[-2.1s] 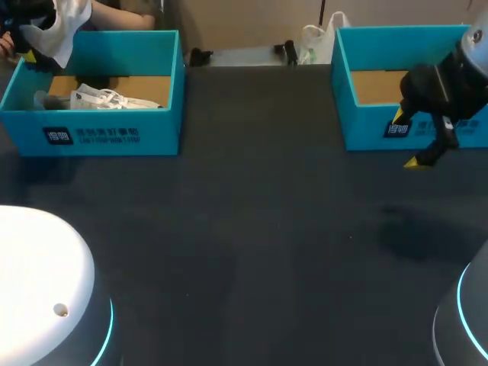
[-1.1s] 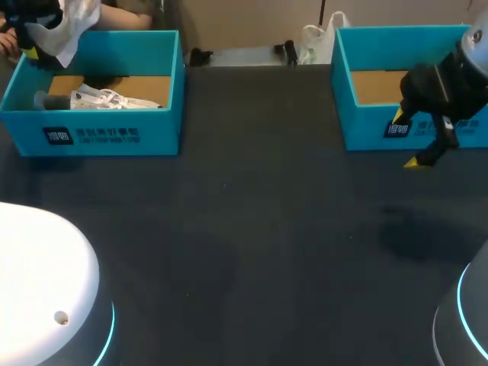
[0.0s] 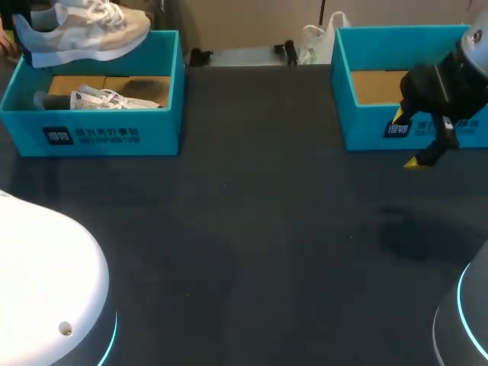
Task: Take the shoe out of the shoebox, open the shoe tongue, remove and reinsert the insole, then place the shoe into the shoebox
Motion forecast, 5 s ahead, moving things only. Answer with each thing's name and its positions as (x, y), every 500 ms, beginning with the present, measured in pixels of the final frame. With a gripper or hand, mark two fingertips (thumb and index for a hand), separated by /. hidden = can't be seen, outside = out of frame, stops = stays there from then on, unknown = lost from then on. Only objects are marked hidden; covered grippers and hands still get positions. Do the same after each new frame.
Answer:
beige and white sneaker: (81, 32) (82, 36) (82, 37) (91, 48) (101, 58) (109, 68) (109, 76) stops
human hand: (17, 47)/(14, 56) (19, 45)/(15, 55) (19, 46)/(15, 56) (21, 43)/(17, 53) (22, 40)/(19, 51) (24, 38)/(20, 49) (24, 39)/(19, 50) (24, 40)/(20, 50) (23, 40)/(18, 51) (20, 43)/(15, 54) (22, 46)/(16, 55)
robot's left gripper: (22, 40)/(15, 39) (22, 33)/(15, 32) (23, 36)/(16, 34) (38, 46)/(31, 45) (49, 56)/(43, 55) (56, 68)/(50, 67) (57, 78)/(51, 77) (61, 81)/(51, 79) (72, 69)/(40, 64) (62, 54)/(27, 51) (59, 58)/(23, 55)

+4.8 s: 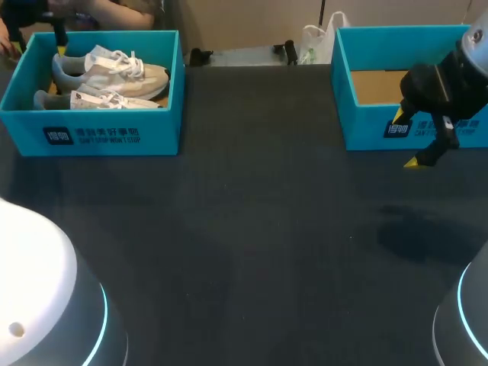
white sneaker with black logo: (98, 113) (98, 113) (98, 113) (98, 113) (98, 113) (98, 113) (97, 109) (93, 92) (88, 75) (87, 61) (86, 47)
robot's left gripper: (60, 55)/(25, 52) (52, 67)/(16, 64) (46, 89)/(15, 86) (53, 99)/(20, 97) (57, 108)/(27, 105) (58, 114)/(29, 112) (50, 120)/(35, 119) (43, 112)/(36, 111) (27, 73)/(21, 71) (20, 48)/(14, 46) (19, 43)/(12, 41)

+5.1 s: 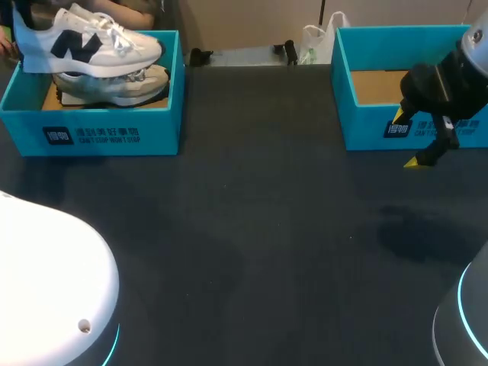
white sneaker with black logo: (85, 44) (103, 59) (126, 84) (154, 122) (193, 160) (224, 184) (243, 194) (248, 196) (252, 208) (258, 238) (259, 244)
human hand: (16, 47)/(11, 56) (18, 50)/(14, 58) outside outside outside outside outside outside outside outside (17, 61)/(2, 64)
robot's left gripper: (21, 42)/(14, 41) (32, 60)/(25, 59) (54, 90)/(46, 89) (79, 125)/(70, 124) (115, 161)/(106, 160) (148, 190)/(140, 189) (168, 199)/(159, 197) (168, 198)/(159, 197) (176, 210)/(168, 210) (183, 233)/(175, 232) (190, 245)/(183, 245)

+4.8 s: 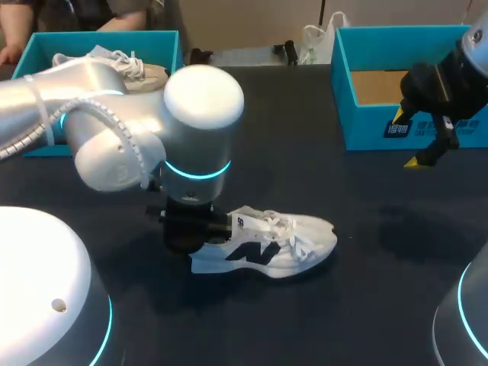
robot's left gripper: (186, 242)/(179, 241) (192, 249)/(185, 249) (209, 252)/(182, 251) (221, 230)/(177, 236) (206, 208)/(165, 231) (190, 205)/(150, 231) (172, 201)/(139, 234) (151, 201)/(133, 239) (145, 207)/(139, 243) stops

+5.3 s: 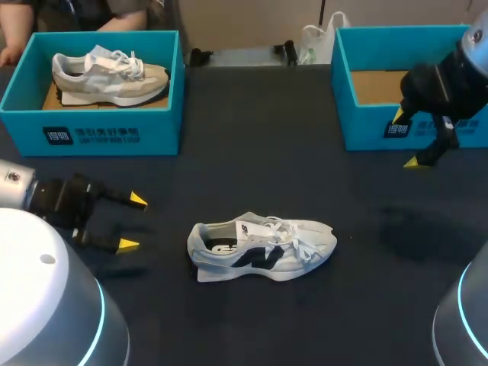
robot's left gripper: (145, 209)/(138, 244) (134, 226)/(127, 263) (141, 236)/(136, 274) (145, 237)/(139, 275) (169, 235)/(164, 274) (184, 235)/(183, 273) (201, 236)/(203, 274) (213, 233)/(216, 270) (221, 237)/(223, 268) stops
robot's right gripper: (409, 167)/(398, 128) (409, 167)/(398, 128) (409, 167)/(398, 128) (409, 167)/(398, 128) (409, 167)/(398, 128) (409, 167)/(398, 128) (409, 167)/(398, 128) (409, 167)/(398, 128) (409, 167)/(398, 128) (409, 167)/(398, 128) (397, 160)/(395, 121)

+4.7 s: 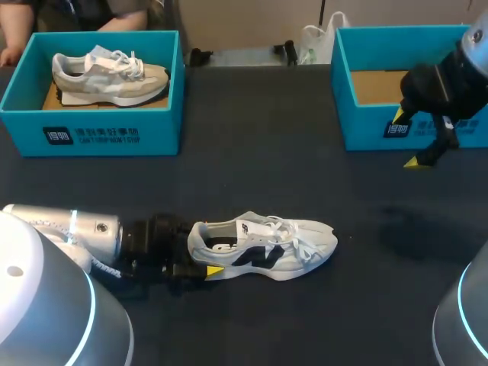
robot's right gripper: (409, 167)/(398, 128) (377, 159)/(385, 122) (333, 168)/(363, 140) (290, 181)/(330, 160) (276, 185)/(317, 165) (274, 186)/(320, 177) (254, 201)/(301, 195) (235, 218)/(279, 211) (229, 234)/(271, 225) (232, 243)/(272, 232) (248, 242)/(286, 227)

